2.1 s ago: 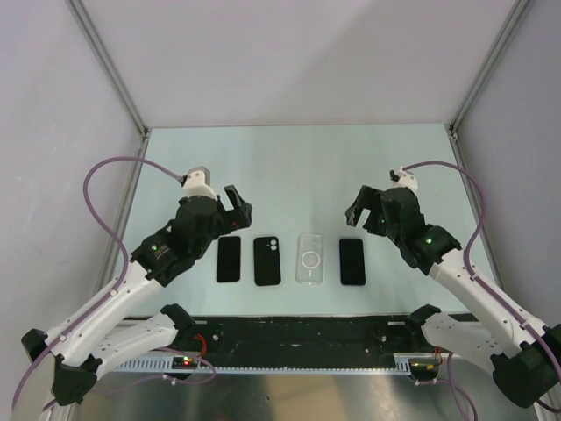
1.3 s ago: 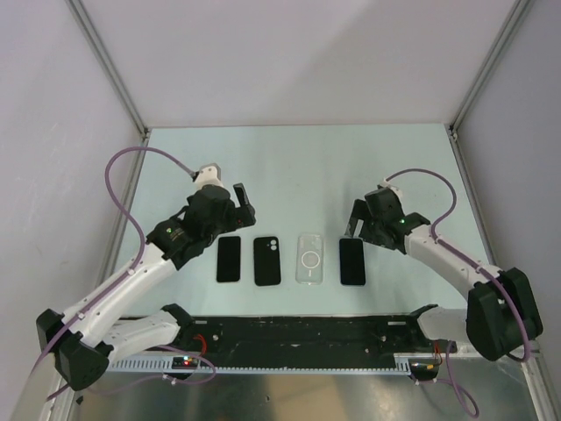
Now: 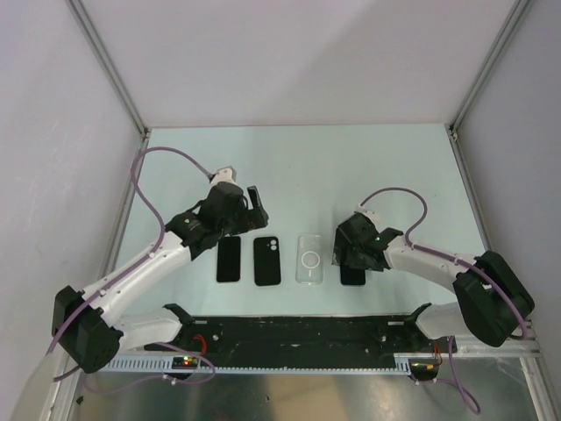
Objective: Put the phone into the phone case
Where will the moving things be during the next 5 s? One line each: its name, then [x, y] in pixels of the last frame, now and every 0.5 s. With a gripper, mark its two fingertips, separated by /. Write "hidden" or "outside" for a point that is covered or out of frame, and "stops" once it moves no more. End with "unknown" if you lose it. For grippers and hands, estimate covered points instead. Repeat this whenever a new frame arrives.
dark blue-edged phone: [352, 261] [352, 261] [354, 263] [354, 260] [350, 257] [343, 254] [335, 251] [327, 245] [322, 244] [318, 249] [320, 250]
robot's left gripper: [237, 223]/[266, 215] [253, 223]/[281, 217] [283, 235]/[301, 233] [291, 244]/[304, 243] [298, 245]/[299, 245] [295, 244]/[295, 244] [292, 240]/[302, 236] [286, 228]/[297, 225] [280, 226]/[290, 222] [275, 229]/[285, 225] [273, 229]/[282, 225]
robot's right gripper: [337, 262]/[366, 266] [341, 264]/[366, 266] [343, 264]/[366, 267] [344, 261]/[366, 266] [340, 258]/[361, 264] [335, 252]/[353, 259] [327, 250]/[343, 259] [322, 241]/[335, 251] [312, 241]/[329, 248] [309, 255]/[330, 254] [310, 255]/[332, 251]

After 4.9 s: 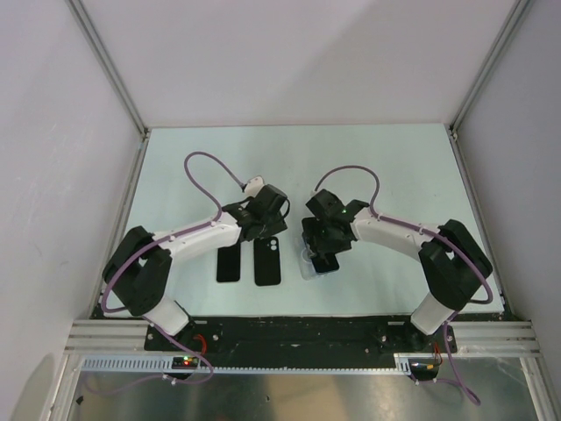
robot's left gripper: [274, 229]/[283, 225] [273, 230]/[282, 226] [273, 231]/[282, 227] [273, 232]/[281, 228] [273, 232]/[281, 228] [271, 232]/[280, 229] [275, 229]/[284, 226] [294, 219]/[301, 218] [298, 226]/[304, 225] [288, 231]/[298, 229] [290, 238]/[298, 237]
robot's right gripper: [311, 255]/[333, 252] [306, 256]/[328, 251] [304, 257]/[327, 253] [303, 258]/[326, 254] [301, 257]/[323, 253] [298, 257]/[326, 252] [303, 243]/[330, 242] [338, 271]/[340, 272] [329, 278]/[329, 278] [331, 273]/[331, 273] [331, 262]/[338, 263]

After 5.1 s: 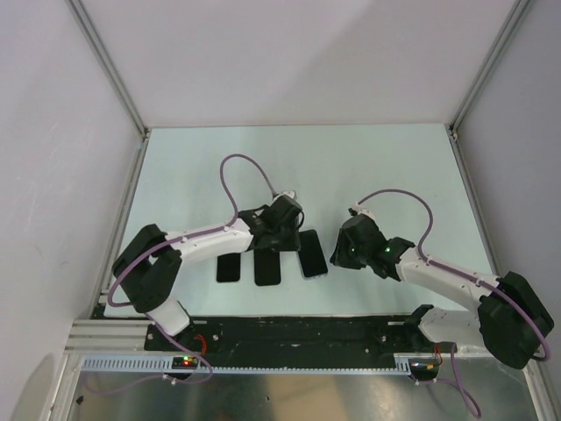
robot's left gripper: [293, 247]/[299, 246] [299, 257]/[303, 257] [300, 261]/[303, 261] [300, 264]/[302, 264] [303, 266]/[303, 266] [302, 265]/[303, 265] [297, 205]/[302, 204] [299, 213]/[299, 213] [300, 228]/[300, 228] [294, 253]/[294, 253] [291, 248]/[294, 248]
robot's right gripper: [331, 260]/[338, 261] [329, 265]/[336, 266] [325, 266]/[331, 266] [324, 267]/[328, 267] [325, 266]/[329, 266] [325, 264]/[330, 264] [329, 264]/[331, 264] [327, 279]/[327, 279] [330, 272]/[330, 272] [348, 250]/[348, 250] [345, 241]/[345, 241]

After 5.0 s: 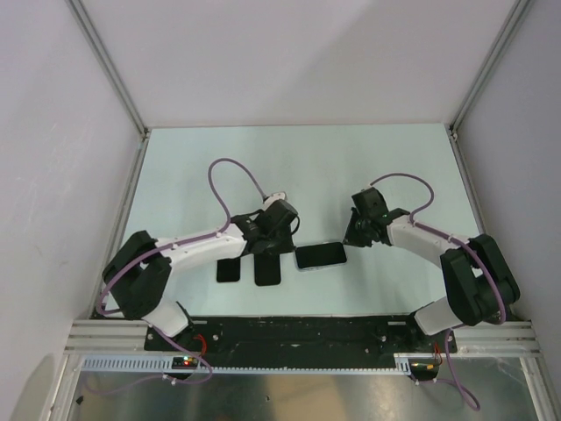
robot's left gripper: [290, 248]/[293, 248] [295, 259]/[296, 259] [298, 261]/[299, 261] [298, 262]/[299, 262] [299, 263]/[299, 263] [300, 263]/[300, 263] [317, 256]/[317, 256] [294, 242]/[297, 242] [292, 250]/[294, 250] [294, 248]/[294, 248] [295, 255]/[295, 255]

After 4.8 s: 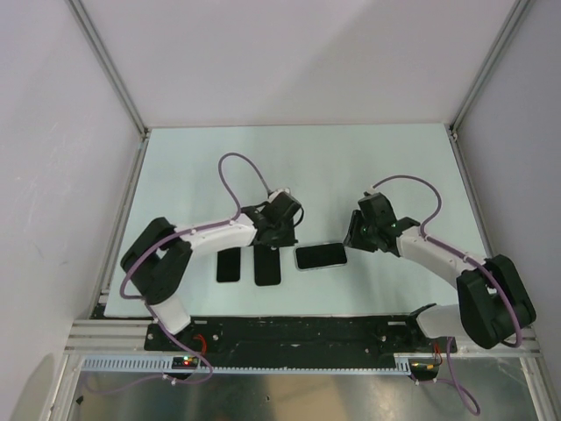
dark blue-edged phone: [321, 255] [321, 255] [320, 255] [318, 254] [317, 253] [317, 253] [317, 251] [328, 227] [328, 209] stops
clear phone case: [321, 255] [321, 255] [320, 255] [318, 254] [317, 253] [317, 253] [317, 251] [328, 227] [328, 209] stops
black phone case: [266, 261] [266, 261] [266, 261] [266, 261] [266, 261] [266, 261] [266, 261] [266, 261] [266, 261] [266, 261] [278, 258]
robot's left gripper: [292, 244]/[293, 243] [301, 274]/[301, 274] [304, 271]/[304, 271] [304, 238]/[304, 238] [291, 223]/[293, 223] [263, 224]/[266, 223] [261, 223]/[264, 222] [259, 223]/[262, 222] [258, 229]/[261, 228] [246, 251]/[257, 248] [252, 263]/[257, 262]
robot's right gripper: [345, 242]/[354, 245] [337, 224]/[342, 226] [334, 238]/[339, 239] [332, 261]/[339, 262] [314, 245]/[340, 249] [304, 243]/[333, 248] [307, 246]/[332, 249] [320, 220]/[342, 222] [316, 202]/[338, 201] [318, 193]/[345, 193] [322, 178]/[351, 182]

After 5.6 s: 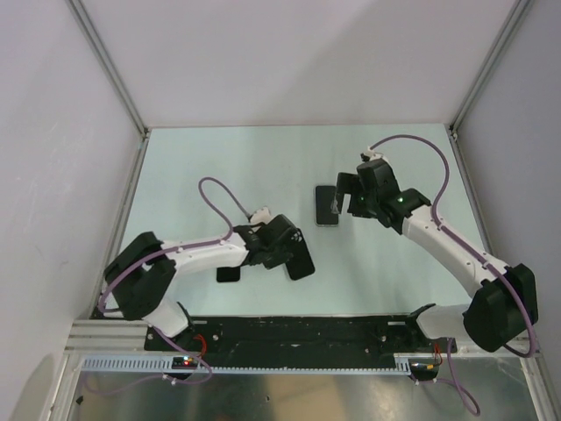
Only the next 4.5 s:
black phone: [229, 259] [229, 259] [229, 259] [230, 259] [248, 260] [259, 260] stops
robot's left gripper: [285, 260]/[285, 260] [285, 259]/[304, 249] [209, 257]/[225, 243] [207, 265]/[210, 261] [232, 264]/[232, 263] [252, 274]/[252, 274] [209, 251]/[219, 240] [191, 239]/[209, 217] stops
robot's right gripper: [333, 205]/[363, 209] [327, 217]/[356, 219] [301, 231]/[330, 231] [300, 230]/[329, 230] [298, 231]/[327, 230] [290, 236]/[319, 234] [261, 258]/[287, 245] [253, 272]/[277, 256] stops

